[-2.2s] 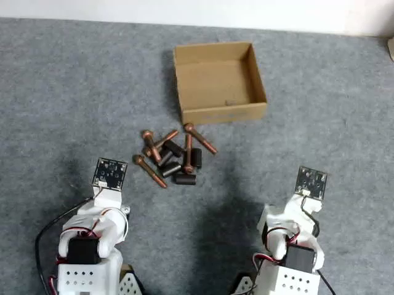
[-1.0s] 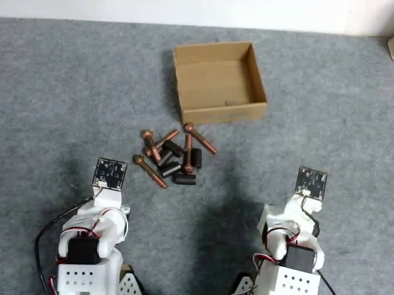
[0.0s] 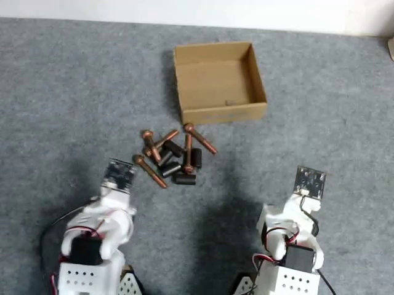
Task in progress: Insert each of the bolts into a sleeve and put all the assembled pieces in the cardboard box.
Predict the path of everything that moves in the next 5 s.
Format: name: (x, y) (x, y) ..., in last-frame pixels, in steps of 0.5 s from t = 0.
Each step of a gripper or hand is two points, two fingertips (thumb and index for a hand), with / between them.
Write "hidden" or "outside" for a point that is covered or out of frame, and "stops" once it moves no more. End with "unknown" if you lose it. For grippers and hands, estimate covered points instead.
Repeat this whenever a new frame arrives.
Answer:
left gripper: (117, 209)/(122, 210) (92, 191)/(97, 191) (103, 173)/(108, 173) (114, 155)/(119, 155) (117, 147)/(122, 147) (114, 145)/(119, 146) (114, 143)/(119, 144) (103, 143)/(108, 143) (100, 143)/(105, 143) (98, 143)/(103, 143) (97, 143)/(102, 143)
right gripper: (280, 215)/(285, 216) (288, 215)/(294, 217) (285, 214)/(291, 215) (281, 213)/(288, 213) (263, 197)/(272, 195) (236, 171)/(247, 167) (203, 159)/(222, 151) (187, 178)/(203, 165) (185, 181)/(198, 168) (184, 184)/(194, 171) (187, 185)/(196, 173)

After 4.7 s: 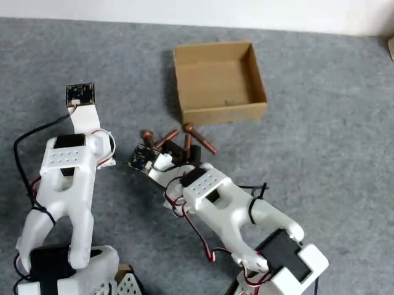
copper bolt: (152, 146) (152, 146) (152, 146) (152, 146) (152, 146) (152, 146) (152, 146) hidden hidden hidden (153, 122)
black sleeve: (195, 155) hidden hidden hidden hidden (191, 165) stops
left gripper: (97, 143)/(102, 143) (97, 143)/(102, 143) (97, 143)/(102, 143) (104, 141)/(110, 141) (120, 137)/(131, 136) (131, 135)/(148, 132) (130, 141)/(148, 136) (141, 144)/(153, 141) (146, 143)/(155, 141) (145, 135)/(153, 135) (149, 118)/(157, 119)
right gripper: (183, 186)/(192, 173) (189, 185)/(198, 174) (195, 184)/(204, 175) (202, 182)/(211, 174) (211, 179)/(221, 171) (219, 176)/(229, 169) (219, 176)/(229, 169) (219, 176)/(229, 169) (213, 175)/(224, 168) (199, 173)/(210, 166) (184, 173)/(197, 164)

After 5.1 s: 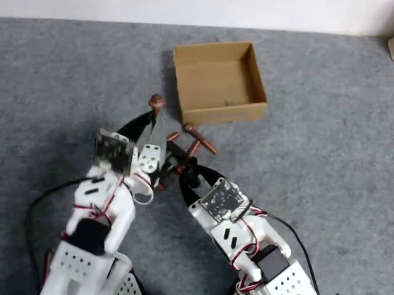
copper bolt: (155, 117) (169, 126) (177, 134) (183, 140) (178, 135) (180, 136) (190, 146) (194, 150) (189, 145) (186, 143) (193, 149)
black sleeve: (191, 177) (191, 177) (191, 177) (203, 164) (199, 166) (197, 169) (199, 173) stops
left gripper: (152, 111)/(160, 113) (163, 121)/(172, 121) (170, 128)/(179, 128) (176, 134)/(185, 135) (171, 129)/(180, 129) (173, 131)/(182, 131) (184, 140)/(193, 141) (188, 144)/(197, 145) (182, 140)/(191, 141) (179, 138)/(188, 138) (186, 143)/(194, 144)
right gripper: (180, 174)/(194, 164) (180, 174)/(194, 164) (181, 174)/(195, 164) (191, 164)/(206, 153) (187, 164)/(201, 154) (186, 166)/(200, 156) (189, 170)/(203, 160) (190, 172)/(204, 162) stops

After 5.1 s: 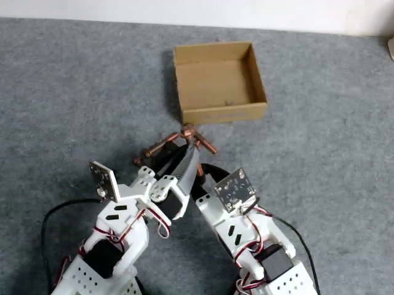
copper bolt: (194, 150) (194, 151) (197, 161) (199, 169) (200, 174) (201, 178) (210, 175) (221, 160) (233, 105) hidden hidden
black sleeve: (199, 175) (199, 175) (200, 177) (201, 179) (201, 179) (202, 180) (210, 175) (221, 158) (232, 103) hidden hidden
left gripper: (187, 144)/(196, 145) (187, 144)/(195, 145) (190, 154)/(199, 155) (190, 159)/(203, 162) (182, 158)/(208, 162) (175, 156)/(212, 163) (153, 146)/(177, 147) (133, 136)/(140, 132) (131, 137)/(137, 134) stops
right gripper: (190, 174)/(203, 163) (190, 174)/(203, 163) (191, 175)/(204, 164) (192, 176)/(206, 165) (193, 176)/(208, 164) (194, 176)/(209, 164) (202, 169)/(217, 159) (212, 151)/(227, 144) (225, 99)/(240, 94) (239, 84)/(252, 81) (244, 94)/(261, 91)

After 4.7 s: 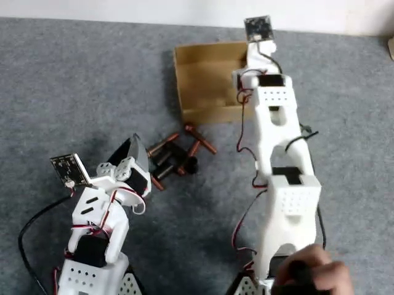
cardboard box: (220, 83) (224, 83) (228, 84) (232, 85) stops
left gripper: (130, 138)/(135, 134) (130, 138)/(135, 134) (131, 140)/(136, 136) (131, 141)/(136, 139) (131, 141)/(136, 139) (135, 143)/(140, 140) (137, 143)/(142, 140) (132, 142)/(137, 139) (127, 140)/(132, 138) stops
right gripper: (245, 87)/(257, 85) (243, 98)/(263, 95) (239, 87)/(279, 78) (235, 75)/(295, 61) (247, 177)/(299, 161) (239, 174)/(291, 154) (226, 187)/(268, 173) (200, 185)/(241, 164) (175, 182)/(214, 155) (182, 192)/(215, 167) (177, 186)/(207, 164)
hand on the right: (275, 289)/(282, 267) (284, 293)/(276, 270) outside outside outside outside outside outside outside outside outside

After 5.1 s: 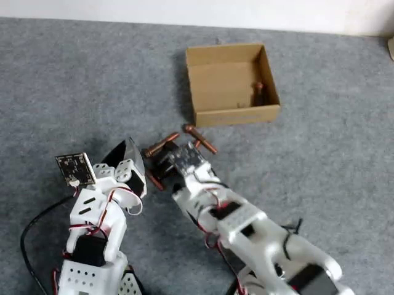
left gripper: (125, 140)/(130, 138) (125, 140)/(130, 138) (125, 140)/(130, 138) (125, 140)/(130, 138) (125, 140)/(130, 138) (125, 140)/(130, 138) (125, 140)/(130, 138) (125, 140)/(130, 138) (124, 141)/(129, 138) (128, 147)/(133, 144) (132, 155)/(137, 152)
right gripper: (175, 184)/(205, 162) (180, 171)/(201, 157) (200, 181)/(217, 169) (219, 190)/(233, 180) (239, 199)/(249, 192) (242, 195)/(252, 187) (242, 193)/(252, 186) (242, 189)/(252, 181) (243, 192)/(253, 185) stops

